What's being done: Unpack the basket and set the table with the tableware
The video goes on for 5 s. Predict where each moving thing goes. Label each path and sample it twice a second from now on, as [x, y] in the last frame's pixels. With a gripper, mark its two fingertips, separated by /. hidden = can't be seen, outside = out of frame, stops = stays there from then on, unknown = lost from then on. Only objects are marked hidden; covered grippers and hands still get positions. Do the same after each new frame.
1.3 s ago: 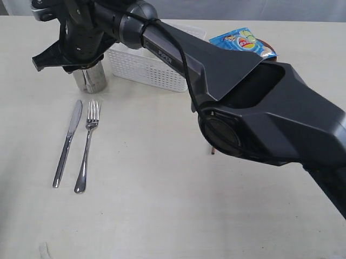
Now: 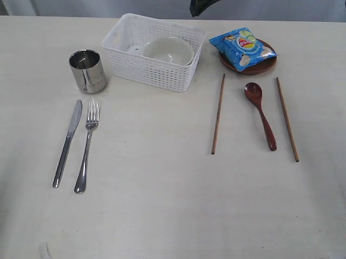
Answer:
white plastic basket: [154, 52] [163, 53] [171, 53] [178, 53] stops
white bowl: [169, 56] [177, 56] [185, 56] [191, 56] [188, 56] [184, 56] [171, 33] [151, 91] [142, 134] [141, 134] [145, 139]
robot's right gripper: [190, 14]/[191, 14] [172, 35]/[187, 34] [191, 45]/[205, 45] [201, 43]/[215, 44] [198, 51]/[212, 51] [203, 51]/[205, 50] outside [165, 98]/[167, 97] [162, 108]/[164, 107] [162, 119]/[164, 118] [158, 115]/[177, 107]

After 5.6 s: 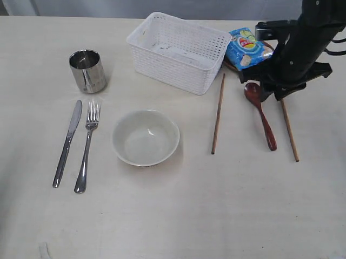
dark red wooden spoon: [261, 114] [259, 108] [250, 77] [184, 116] [170, 141] [162, 152] stops
wooden chopstick: [218, 114] [218, 114] [218, 114] [218, 114] [218, 114] [218, 114] [218, 114] [218, 114] [217, 113] [217, 114] [234, 123]
robot's right gripper: [259, 97]/[276, 96] [255, 118]/[267, 117] [258, 87]/[263, 86] [166, 113]/[170, 110] [170, 151]/[174, 148] [154, 145]/[171, 130] [191, 71]/[205, 63] [221, 98]/[228, 97] [213, 108]/[219, 108] [214, 118]/[220, 118] [232, 123]/[235, 123]

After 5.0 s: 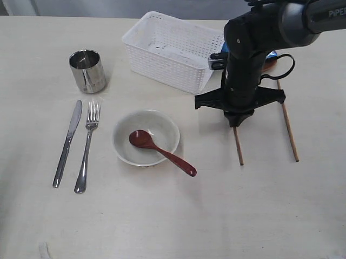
wooden chopstick: [234, 123] [223, 77] [148, 122] [147, 130] [146, 138] [145, 142] stops
wooden chopstick: [287, 119] [287, 119] [287, 119] [287, 119] [287, 119] [287, 119] [287, 119] [285, 118] [270, 99] [208, 108] [158, 124]
robot's right gripper: [232, 123]/[235, 123] [221, 80]/[224, 79] [148, 121]/[151, 121] [142, 138]/[145, 137] [135, 140]/[159, 137] [269, 58]/[291, 56] [279, 103]/[297, 103] [278, 113]/[281, 113] [278, 89]/[281, 90] [161, 94]/[164, 95] [156, 111]/[159, 111]

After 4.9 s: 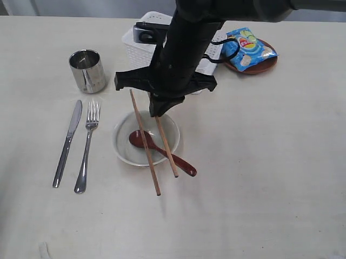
white plastic basket: [174, 52] [174, 52] [174, 52] [174, 52] [174, 52] [174, 52] [174, 52] [174, 52] [174, 52] [174, 52] [231, 40]
wooden chopstick: [159, 122] [155, 129] [155, 133] [152, 136] [149, 138] [149, 139] [151, 142] stops
robot's right gripper: [154, 112]/[156, 112] [150, 119]/[153, 119] [149, 120]/[152, 120] [150, 125]/[153, 125] [144, 126]/[147, 126] [139, 126]/[151, 126] [130, 110]/[152, 110] [169, 44]/[192, 45] [189, 24]/[210, 15] [163, 62]/[180, 48] [169, 55]/[170, 54]

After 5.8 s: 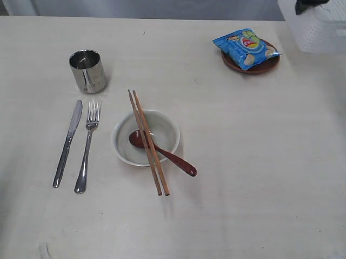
white plastic basket: [322, 21] [291, 28] [260, 36] [237, 44] [246, 56] [255, 67] [260, 76] [252, 73] [243, 69] [239, 69] [238, 70]
blue chip bag: [247, 49] [222, 54] [197, 60] [175, 65] [166, 67] [157, 68] [150, 70] stops
brown wooden plate: [250, 56] [227, 61] [203, 66] [182, 70] [174, 72] [166, 73] [159, 74] stops
robot's right gripper: [297, 12]/[298, 11] [297, 51]/[298, 51] [260, 51]/[261, 51] [198, 56]/[199, 57] [210, 51]/[211, 51] [244, 56]/[245, 56] [224, 67]/[225, 68] [211, 73]/[212, 73] [205, 70]/[206, 70] [193, 60]/[212, 69] [218, 46]/[226, 47]

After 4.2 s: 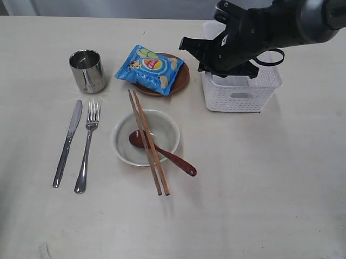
white plastic basket: [240, 68] [238, 70] [238, 70] [236, 74] [234, 75] [232, 76] [232, 76] [233, 75] [235, 75] stops
robot's right gripper: [200, 68]/[208, 71] [193, 37]/[214, 46] [227, 65]/[227, 65] [227, 94]/[227, 94] [211, 95]/[211, 95] [218, 75]/[218, 75] [230, 29]/[230, 29] [240, 40]/[240, 40] [248, 43]/[248, 43] [206, 64]/[206, 64] [212, 62]/[212, 62]

